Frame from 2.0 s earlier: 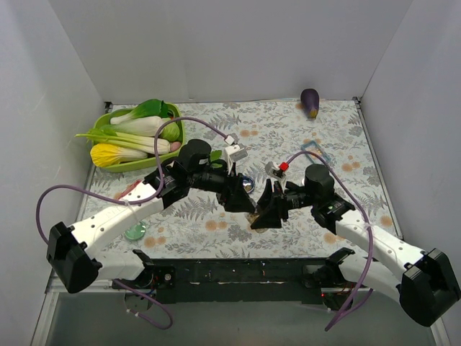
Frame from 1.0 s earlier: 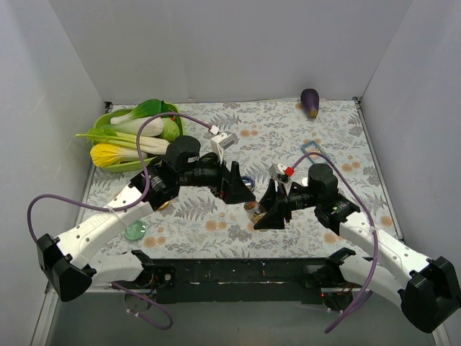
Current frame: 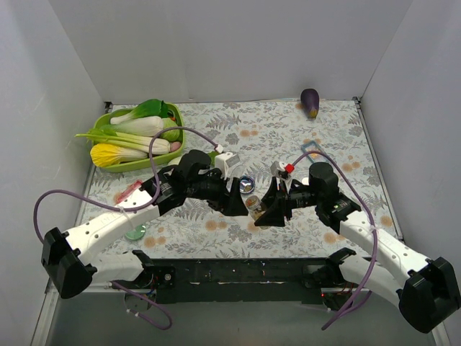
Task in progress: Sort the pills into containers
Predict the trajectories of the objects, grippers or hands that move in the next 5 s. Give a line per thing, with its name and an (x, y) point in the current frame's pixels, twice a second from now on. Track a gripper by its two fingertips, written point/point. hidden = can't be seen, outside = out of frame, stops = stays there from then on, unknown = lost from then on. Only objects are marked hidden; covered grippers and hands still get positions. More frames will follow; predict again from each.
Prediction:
clear bottle of yellow pills: (256, 208) (258, 208) (258, 209) (258, 210) (258, 213) (258, 210) (264, 197) (266, 190) (266, 192) (265, 195) (264, 197)
robot's left gripper: (237, 206)/(247, 212) (218, 203)/(231, 208) (247, 192)/(261, 196) (252, 201)/(259, 204) (247, 208)/(248, 222) (237, 199)/(243, 224) (244, 199)/(255, 197) (249, 192)/(261, 187) (253, 194)/(259, 194) (242, 210)/(243, 223) (228, 205)/(239, 219)
robot's right gripper: (254, 223)/(253, 211) (256, 223)/(254, 210) (256, 222)/(254, 210) (255, 221)/(254, 209) (257, 228)/(253, 216) (258, 228)/(255, 214) (258, 206)/(259, 188) (260, 199)/(263, 182) (259, 203)/(262, 186) (256, 235)/(254, 223) (259, 213)/(259, 196)

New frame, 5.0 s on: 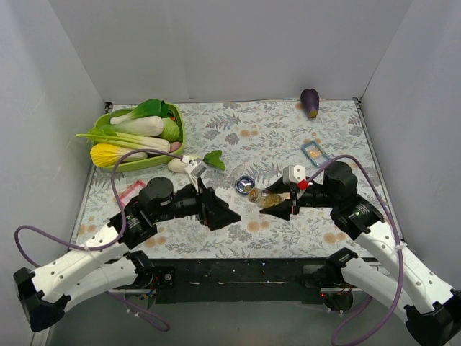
clear bottle of yellow pills: (264, 197) (266, 193) (267, 193) (266, 204) (262, 213) (263, 213) (263, 213) (245, 212) (198, 197) (173, 182) (171, 180)
robot's left gripper: (230, 206)/(241, 216) (249, 195)/(260, 187) (258, 191)/(262, 189) (255, 202)/(258, 206) (245, 194)/(252, 218) (253, 200)/(259, 216) (257, 207)/(259, 214) (241, 207)/(246, 213) (182, 191)/(189, 188) (165, 176)/(172, 173) (162, 171)/(181, 165)
robot's right gripper: (260, 210)/(261, 193) (263, 203)/(265, 186) (263, 203)/(265, 185) (259, 216)/(260, 199) (259, 226)/(258, 212) (259, 226)/(258, 212) (259, 226)/(258, 212) (260, 229)/(260, 206) (264, 210)/(271, 186) (270, 200)/(282, 177) (272, 194)/(286, 174)

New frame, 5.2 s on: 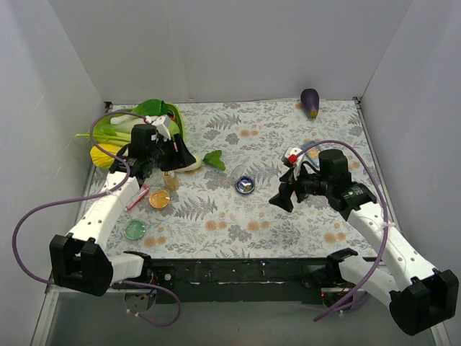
robot's left gripper: (185, 163)/(196, 160) (217, 168)/(219, 167) (233, 170)/(234, 170) (242, 174)/(243, 174) (238, 174)/(239, 174) (228, 173)/(231, 172) (233, 173)/(234, 173) (233, 176)/(234, 176) (226, 168)/(228, 167) (230, 169)/(231, 168) (236, 179)/(237, 179)
robot's right gripper: (269, 200)/(279, 180) (265, 201)/(265, 201) (259, 197)/(259, 196) (255, 191)/(256, 191) stops

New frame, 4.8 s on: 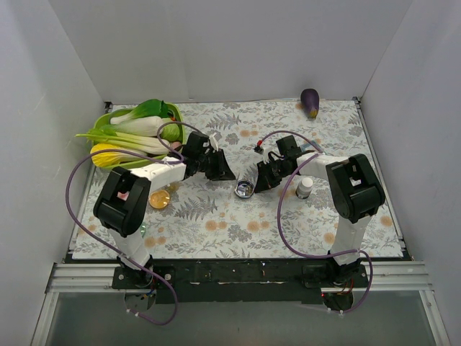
robot's left gripper: (235, 178)/(236, 178) (234, 179)/(235, 179) (235, 175)/(236, 175) (238, 176)/(239, 176) (239, 181)/(240, 180) (243, 188)/(244, 188) (245, 189)/(246, 189) (249, 178)/(250, 178) (249, 190)/(250, 190) (233, 156)/(247, 155) (181, 143)/(200, 148)
robot's right gripper: (255, 191)/(256, 190) (255, 191)/(256, 190) (254, 191)/(255, 191) (254, 191)/(255, 191) (254, 192)/(254, 191) (253, 192)/(254, 191) (253, 192)/(254, 191) (254, 191)/(255, 190) (254, 190)/(255, 189) (259, 169)/(262, 164) (304, 132)/(327, 114)

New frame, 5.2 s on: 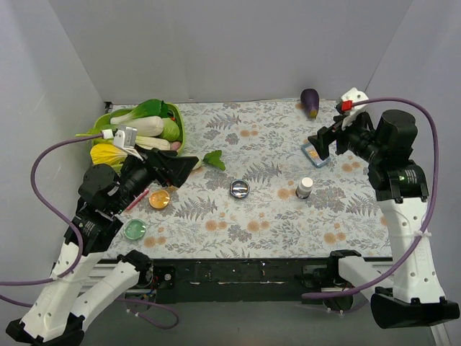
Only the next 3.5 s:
round blue metal pill box: (240, 189) (240, 189) (240, 189) (240, 189) (247, 189) (264, 186) hidden (313, 174)
robot's left gripper: (177, 152)/(197, 157) (178, 179)/(197, 181) (181, 182)/(200, 183) (177, 185)/(196, 185) (169, 190)/(187, 191) (169, 192)/(187, 192) (171, 191)/(189, 191) (173, 190)/(190, 190)
robot's right gripper: (308, 136)/(333, 118) (275, 187)/(281, 166) (262, 194)/(266, 170) (233, 211)/(233, 187) (228, 200)/(229, 179) (248, 192)/(248, 179) (288, 186)/(289, 173) (301, 172)/(304, 158)

